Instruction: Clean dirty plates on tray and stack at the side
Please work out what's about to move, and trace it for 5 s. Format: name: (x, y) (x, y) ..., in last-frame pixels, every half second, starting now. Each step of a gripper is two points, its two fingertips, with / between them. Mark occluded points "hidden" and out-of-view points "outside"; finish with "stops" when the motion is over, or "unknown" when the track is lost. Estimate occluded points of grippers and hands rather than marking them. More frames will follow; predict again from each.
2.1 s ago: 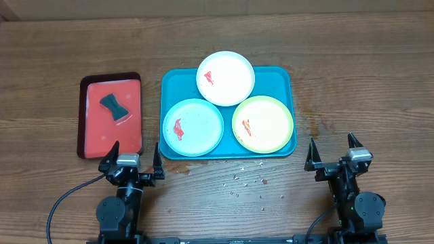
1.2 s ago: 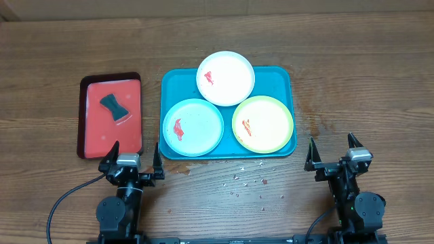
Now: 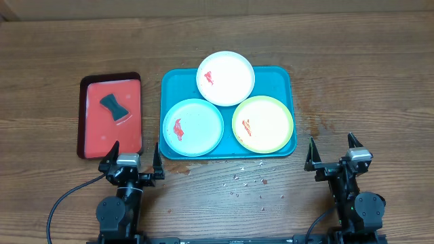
robot's left gripper: (119, 142)/(156, 144) (119, 142)/(156, 144) (151, 142)/(176, 150) (133, 133)/(164, 146) (116, 113)/(156, 112) (106, 108)/(144, 97) (92, 117)/(122, 98) (102, 120)/(128, 103) (106, 120)/(130, 104) (115, 113)/(120, 109) (100, 109)/(124, 93)

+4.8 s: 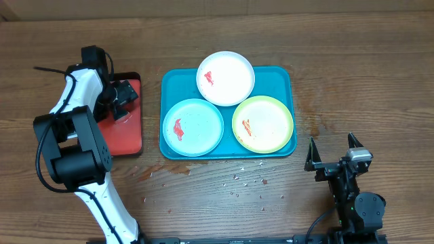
green and pink sponge: (115, 108) (115, 108) (115, 108) (116, 107) (115, 106) (113, 107) (103, 93) (107, 92) (116, 97) (171, 116) (200, 129)
robot's left gripper: (103, 114)/(128, 97) (111, 100)/(112, 99) (104, 120)/(129, 104) (121, 117)/(124, 114) (113, 113)/(125, 105) (115, 115)/(115, 115) (104, 95)/(104, 95) (119, 114)/(119, 114) (110, 90)/(110, 90) (180, 110)/(180, 110) (204, 130)/(204, 130)

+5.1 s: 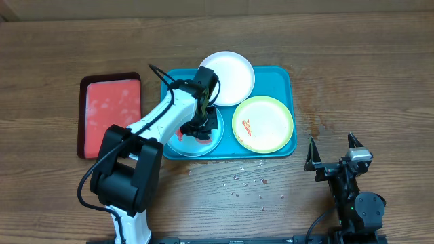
robot's left gripper: (202, 131)/(205, 130) (191, 128)/(206, 126) (188, 129)/(204, 126) (187, 129)/(205, 125) (186, 129)/(206, 125) (188, 129)/(204, 125) (196, 127)/(196, 127) (188, 131)/(204, 128) (195, 133)/(201, 132) stops
robot's right gripper: (310, 139)/(347, 134) (310, 139)/(347, 134) (310, 139)/(347, 134) (310, 139)/(347, 134) (310, 139)/(347, 134) (310, 139)/(347, 134) (299, 157)/(334, 131) (293, 132)/(324, 113) (258, 115)/(280, 106) (234, 102)/(254, 99) (219, 107)/(233, 104)

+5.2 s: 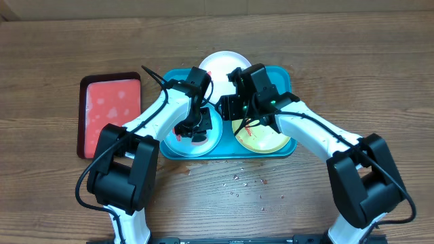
green and pink sponge: (197, 131) (197, 131) (196, 131) (194, 131) (192, 131) (187, 131) (181, 129) (194, 123) (185, 123) (172, 129) (154, 115)
robot's left gripper: (195, 132)/(199, 131) (195, 131)/(199, 131) (192, 131)/(203, 129) (193, 129)/(202, 128) (197, 128)/(198, 128) (182, 129)/(182, 129) (171, 125)/(171, 125) (196, 123)/(197, 122) (183, 121)/(183, 121) (163, 129)/(163, 129) (164, 111)/(164, 111)
robot's right gripper: (216, 109)/(229, 106) (212, 121)/(224, 118) (217, 119)/(222, 118) (220, 119)/(222, 118) (220, 119)/(222, 119) stops

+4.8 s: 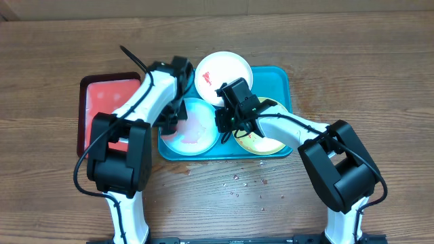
green and pink sponge: (168, 123) (134, 104) (117, 115) (104, 118) stops
light blue plate: (190, 126) (196, 125) (212, 97) (202, 94) (196, 106) (237, 86) (311, 73) (323, 75) (319, 80) stops
robot's left gripper: (164, 123)/(164, 123) (135, 99)/(135, 98) (115, 110)/(115, 110) (101, 114)/(101, 114) stops
robot's right gripper: (218, 121)/(219, 121) (224, 115)/(224, 115) (235, 79)/(235, 79) (216, 75)/(216, 75) (213, 84)/(213, 84) (268, 65)/(268, 65) (350, 78)/(350, 78) (346, 79)/(356, 85) (298, 63)/(311, 66) (244, 65)/(260, 62) (237, 79)/(244, 77)

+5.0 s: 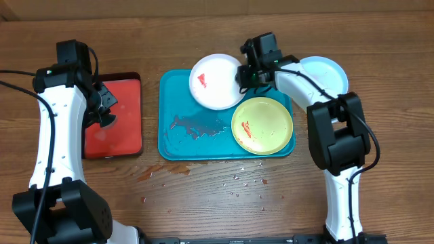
green and pink sponge: (104, 117) (105, 116) (106, 116) (106, 116) (106, 116) (123, 108) (177, 108) (189, 112) (175, 117) (183, 105) (172, 115)
white plate: (218, 82) (200, 98) (196, 101) (194, 105) (191, 109) (192, 109) (192, 112) stops
robot's left gripper: (100, 112)/(101, 111) (101, 111)/(101, 111) (103, 111)/(103, 111) (103, 111)/(103, 111) (103, 111)/(103, 111) (120, 104)/(120, 104) (183, 103)/(184, 103) (192, 112)/(192, 112) (166, 114)/(166, 114) (184, 103)/(184, 103) (173, 112)/(173, 112)
robot's right gripper: (236, 81)/(242, 79) (218, 92)/(227, 89) (220, 92)/(230, 92) (219, 108)/(225, 108) (219, 112)/(220, 112) stops

